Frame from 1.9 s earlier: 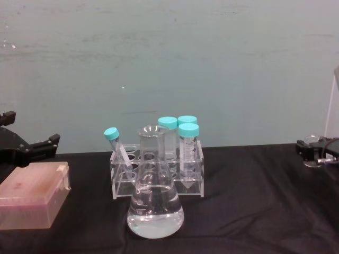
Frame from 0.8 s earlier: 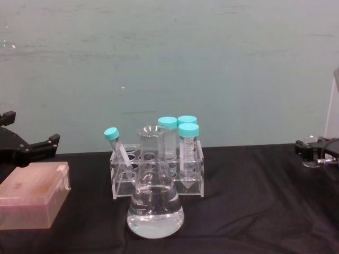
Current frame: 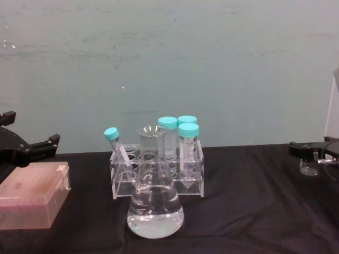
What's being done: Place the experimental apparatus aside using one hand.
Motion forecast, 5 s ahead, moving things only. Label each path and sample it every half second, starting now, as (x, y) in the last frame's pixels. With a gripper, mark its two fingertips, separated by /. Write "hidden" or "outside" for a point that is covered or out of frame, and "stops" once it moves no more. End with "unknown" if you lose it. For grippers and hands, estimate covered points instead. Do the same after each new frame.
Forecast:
robot's right gripper: (294, 145)/(326, 140) (291, 146)/(329, 139) (280, 131)/(317, 121) (264, 118)/(300, 105) (247, 119)/(281, 106) (222, 123)/(252, 107) (197, 138)/(222, 116) (184, 143)/(205, 118) (172, 153)/(192, 129) (157, 157)/(177, 133) (149, 155)/(169, 132)

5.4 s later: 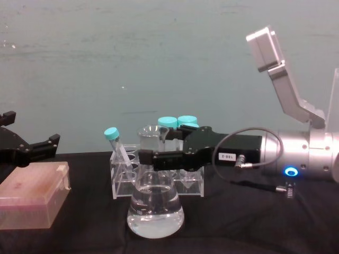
conical flask with clear liquid: (155, 185) (155, 185) (155, 185) (155, 185) (156, 185) (156, 184) (162, 181) (176, 173) (190, 166) (226, 158) (263, 149)
robot's right gripper: (141, 154)/(162, 132) (134, 155)/(156, 133) (130, 157)/(153, 134) (131, 157)/(153, 134) (132, 154)/(150, 136) (136, 150)/(146, 140) (140, 146)/(150, 135) (150, 134)/(160, 124) (174, 128)/(184, 119) (210, 122)/(221, 113) (251, 110)/(264, 104)

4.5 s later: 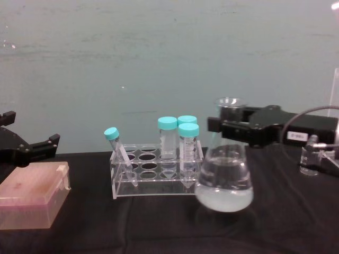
conical flask with clear liquid: (226, 158) (263, 149) (294, 147) (317, 150) (329, 152) (337, 152) (335, 153) (334, 154) (332, 156) stops
robot's right gripper: (210, 122)/(221, 113) (251, 110)/(264, 104) (285, 109)/(299, 104) (310, 113)/(326, 109) (320, 116)/(336, 111) (327, 115)/outside (324, 116)/outside (322, 119)/(338, 115) (320, 121)/(337, 117) stops

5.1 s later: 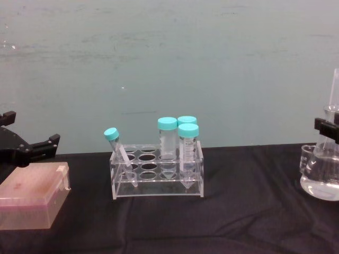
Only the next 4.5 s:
robot's right gripper: (319, 122)/(335, 118) (315, 124)/(338, 118) (310, 125)/outside (309, 121)/outside (310, 101)/outside (306, 84)/outside (298, 94)/(335, 77) (289, 113)/(324, 96) (294, 143)/(328, 126) (296, 149)/(330, 132)

